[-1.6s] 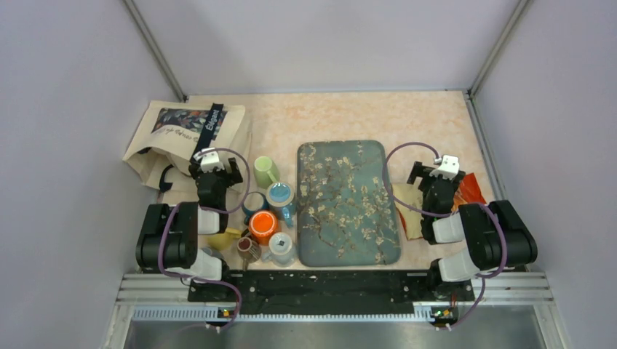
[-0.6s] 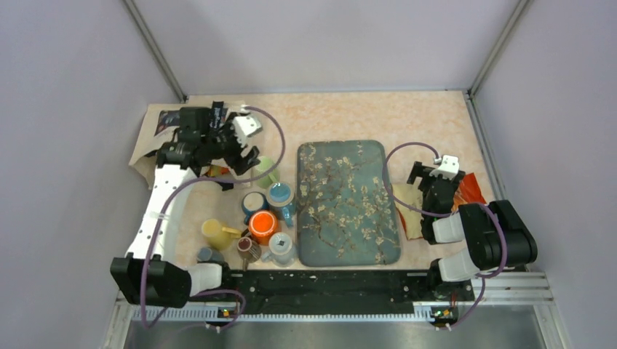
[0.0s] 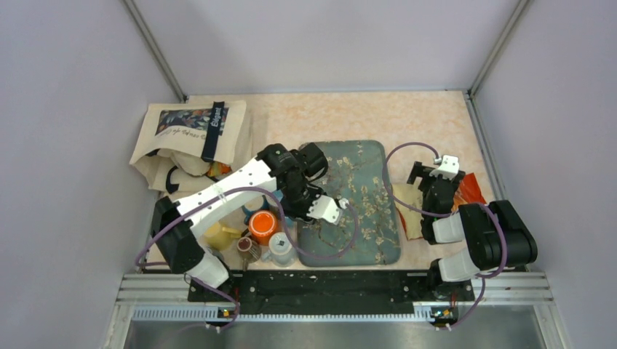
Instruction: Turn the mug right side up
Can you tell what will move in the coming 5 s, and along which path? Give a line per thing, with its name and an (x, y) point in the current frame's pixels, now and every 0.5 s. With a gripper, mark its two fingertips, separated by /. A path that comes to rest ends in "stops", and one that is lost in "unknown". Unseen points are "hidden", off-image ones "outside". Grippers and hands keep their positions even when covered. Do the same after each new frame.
light blue patterned mug: (281, 199) hidden hidden hidden hidden (271, 180) (270, 176) (274, 176) (279, 175) (286, 171) (292, 164)
robot's left gripper: (301, 209)/(295, 220) (289, 213)/(281, 222) (290, 209)/(283, 216) (289, 196)/(286, 200) (289, 179)/(288, 184) (287, 170)/(287, 175) (279, 161)/(282, 165) (278, 160)/(282, 164) (282, 158)/(285, 161) (286, 156)/(289, 159) (289, 146)/(292, 149)
robot's right gripper: (419, 164)/(447, 170) (419, 164)/(447, 170) (419, 164)/(447, 170) (419, 164)/(447, 170) (417, 155)/(445, 160) (371, 157)/(395, 155) (333, 182)/(351, 176) (310, 185)/(326, 178) (295, 184)/(309, 178) (292, 182)/(301, 175) (296, 171)/(296, 171)

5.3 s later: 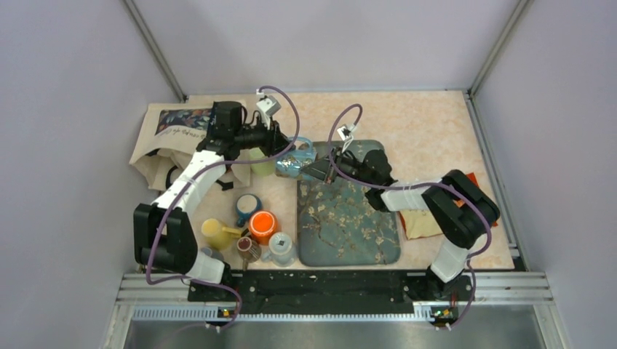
light blue patterned mug: (296, 158) (323, 158) (358, 155) (367, 153) (367, 153) (371, 156) stops
robot's left gripper: (293, 143)/(296, 146) (283, 139)/(296, 150) (263, 141)/(280, 152) (260, 151)/(274, 164) (261, 156)/(273, 170) (262, 156)/(273, 170) (262, 158)/(273, 174) (269, 145)/(278, 169) (277, 148)/(275, 168) (275, 160)/(274, 165) (277, 157)/(278, 159)
robot's right gripper: (300, 168)/(300, 168) (322, 176)/(323, 176) (351, 155)/(351, 155) (358, 151)/(359, 150) (359, 151)/(359, 151) (364, 158)/(365, 157) (364, 159)/(367, 157) (351, 160)/(373, 148) (364, 147)/(390, 137) (365, 156)/(389, 146) (365, 152)/(391, 142)

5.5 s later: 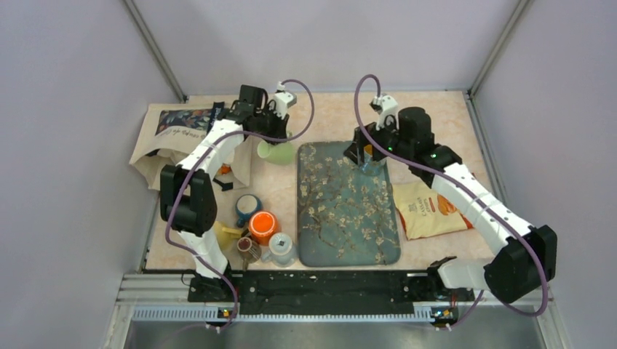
light green mug: (277, 151) (293, 147) (302, 145) (316, 147) (333, 152) stops
pale grey mug: (281, 248) (281, 248) (281, 248) (281, 248) (281, 248) (281, 248) (281, 248) (281, 248) (281, 248) (281, 241) (282, 207)
robot's left gripper: (284, 137)/(287, 139) (298, 129)/(300, 129) (309, 129)/(310, 129) (297, 124)/(308, 128) (265, 124)/(281, 135) (254, 141)/(268, 156) (261, 156)/(271, 175) (292, 207)/(287, 233) (295, 230)/(282, 257) (289, 225)/(283, 245) (284, 189)/(288, 207)
robot's right gripper: (344, 152)/(366, 141) (318, 152)/(334, 144) (305, 156)/(312, 151) (309, 152)/(310, 151) (328, 161)/(329, 161) (327, 161)/(329, 159) (316, 160)/(330, 151) (350, 134)/(373, 126) (360, 161)/(382, 154) stops

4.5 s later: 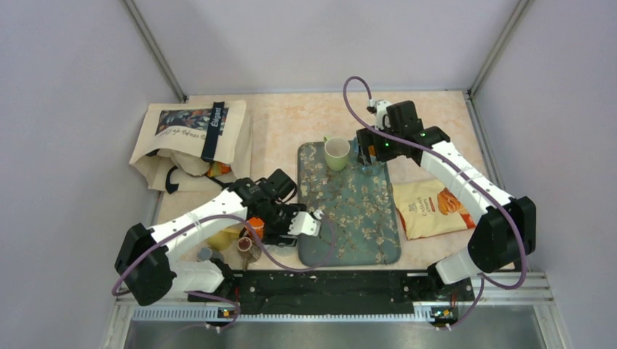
pale grey mug: (281, 241) (282, 206) (283, 184) (281, 179) (280, 176) (281, 176) (281, 173) (289, 141) (301, 133) (318, 138) (336, 144)
robot's left gripper: (289, 225)/(283, 245) (284, 188)/(288, 206) (277, 167)/(288, 187) (261, 168)/(280, 181) (265, 184)/(279, 193) (269, 188)/(278, 194) (271, 189)/(273, 190) (281, 158)/(284, 159) (295, 150)/(297, 152) (302, 145)/(303, 146) (277, 148)/(291, 162)
robot's right gripper: (359, 160)/(380, 153) (358, 161)/(380, 153) (359, 163)/(381, 155) (361, 167)/(382, 159) (360, 167)/(381, 159) (360, 167)/(382, 159) (358, 169)/(379, 162) (326, 159)/(344, 156) (314, 138)/(322, 138) (311, 129)/(311, 129) (326, 132)/(327, 132)

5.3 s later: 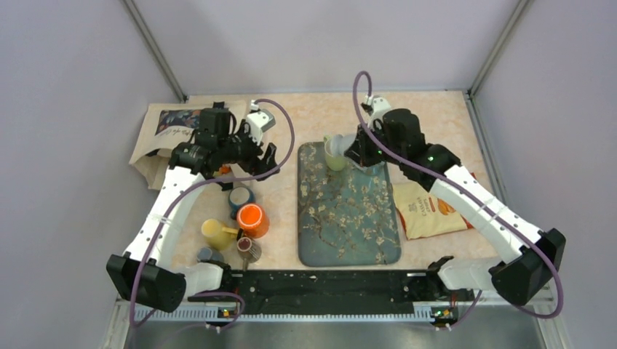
pale grey mug: (346, 148) (377, 193) (379, 190) stops
orange mug: (253, 221) (253, 221) (253, 221) (253, 221) (256, 224) (266, 219) (277, 190) (277, 176) (276, 177) (275, 177) (269, 177)
robot's left gripper: (263, 153)/(279, 169) (249, 171)/(265, 187) (241, 181)/(257, 198) (240, 196)/(257, 214) (247, 211)/(259, 225) (260, 195)/(270, 206) (262, 157)/(274, 169) (269, 152)/(275, 174) (295, 183)/(287, 199) (287, 180)/(281, 191) (279, 176)/(278, 177)
robot's right gripper: (348, 153)/(348, 153) (370, 196)/(371, 196) (373, 191)/(374, 190) (361, 190)/(379, 180) (361, 186)/(380, 176) (362, 185)/(382, 175) (364, 183)/(385, 173) (368, 188)/(390, 177) (367, 188)/(389, 178) stops

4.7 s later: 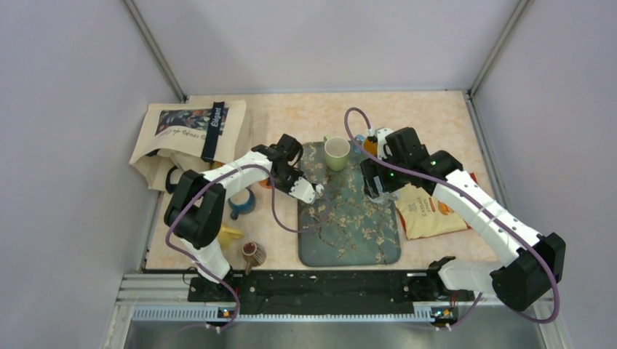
orange mug: (273, 177) (266, 177) (268, 174) (290, 171) (297, 166) (334, 176) (351, 189) (360, 198) (355, 196) stops
dark blue mug: (241, 201) (241, 201) (241, 201) (241, 201) (241, 201) (241, 201) (241, 201) (241, 201) (242, 201) (245, 200) (254, 196)
robot's left gripper: (283, 179)/(280, 185) (281, 170)/(281, 173) (277, 156)/(279, 158) (294, 149)/(296, 151) (302, 143)/(303, 145) (275, 137)/(290, 153) (242, 170)/(262, 187) (229, 192)/(247, 207) (219, 200)/(238, 212) (227, 209)/(239, 216) (237, 207)/(243, 211)
robot's right gripper: (367, 191)/(388, 181) (364, 191)/(385, 182) (341, 188)/(362, 175) (309, 179)/(326, 170) (295, 177)/(297, 176) (327, 183)/(329, 182) (350, 207)/(351, 207) (349, 207)/(350, 206) (341, 203)/(344, 200) (333, 204)/(347, 192) (334, 197)/(348, 185)

